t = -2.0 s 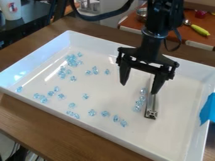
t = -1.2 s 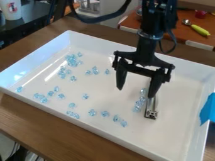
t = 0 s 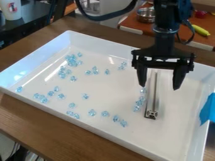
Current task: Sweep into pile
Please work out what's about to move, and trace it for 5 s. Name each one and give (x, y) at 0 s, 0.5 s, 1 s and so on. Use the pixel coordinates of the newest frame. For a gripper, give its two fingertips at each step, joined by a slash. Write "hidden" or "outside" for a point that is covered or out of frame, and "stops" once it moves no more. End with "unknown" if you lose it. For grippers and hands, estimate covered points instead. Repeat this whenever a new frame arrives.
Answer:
silver aluminium bar: (153, 94) (153, 94) (153, 94) (140, 93) (118, 90) (96, 88) (76, 87) (61, 87) (45, 87) (65, 90) (121, 95)
white plastic tray: (116, 91) (116, 91) (116, 91) (116, 91) (116, 91) (116, 91) (115, 92) (114, 94) (113, 97) stops
blue crystal beads: (82, 86) (82, 86) (82, 86) (80, 86) (77, 85) (74, 85) (69, 86) (61, 88) (52, 90) (49, 91) (49, 91)
black robot gripper: (143, 87)/(175, 90) (145, 88)/(177, 92) (146, 93)/(174, 96) (132, 92)/(154, 96) (110, 88)/(129, 92) (89, 85)/(105, 88) (70, 82)/(84, 86) (55, 83)/(69, 86) (40, 83)/(55, 87) (61, 87)/(75, 91) (114, 96)/(130, 99)

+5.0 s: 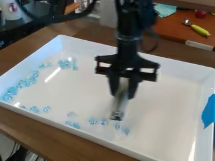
silver aluminium bar: (121, 95) (134, 114) (128, 122) (107, 115) (85, 109) (64, 102) (43, 96) (52, 85) (86, 75) (105, 75) (112, 74)
blue crystal beads: (49, 91) (49, 91) (48, 91) (45, 89) (41, 88) (38, 86) (34, 85) (32, 84) stops
black robot gripper: (114, 96)/(130, 99) (126, 113)/(144, 116) (120, 121)/(137, 124) (100, 113)/(116, 117) (79, 106)/(94, 110) (59, 98)/(73, 103) (39, 91)/(53, 96) (49, 80)/(62, 86) (81, 72)/(95, 78) (100, 73)/(114, 77) (106, 74)/(119, 77)

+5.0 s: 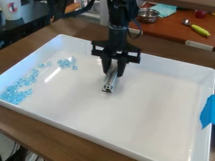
silver aluminium bar: (112, 74) (93, 68) (64, 67) (65, 60) (94, 59) (98, 65) (101, 70) (80, 66) (63, 67) (58, 69) (47, 79)
blue crystal beads: (32, 84) (31, 83) (29, 83) (28, 83) (28, 83) (28, 83) (28, 83) (28, 83) (28, 83) (26, 85) (23, 88)
black robot gripper: (106, 74)/(119, 77) (87, 68)/(100, 70) (59, 66)/(72, 68) (59, 59)/(73, 61) (88, 58)/(103, 60) (92, 64)/(106, 65) (95, 69)/(109, 71) (74, 64)/(87, 66) (57, 67)/(71, 66) (52, 71)/(65, 66) (40, 82)/(54, 77)

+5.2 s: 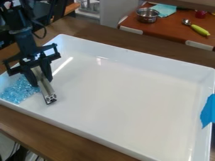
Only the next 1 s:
silver aluminium bar: (43, 84) (71, 63) (83, 57)
black robot gripper: (36, 87)/(50, 81) (64, 65)/(77, 59) (75, 59)/(87, 52)

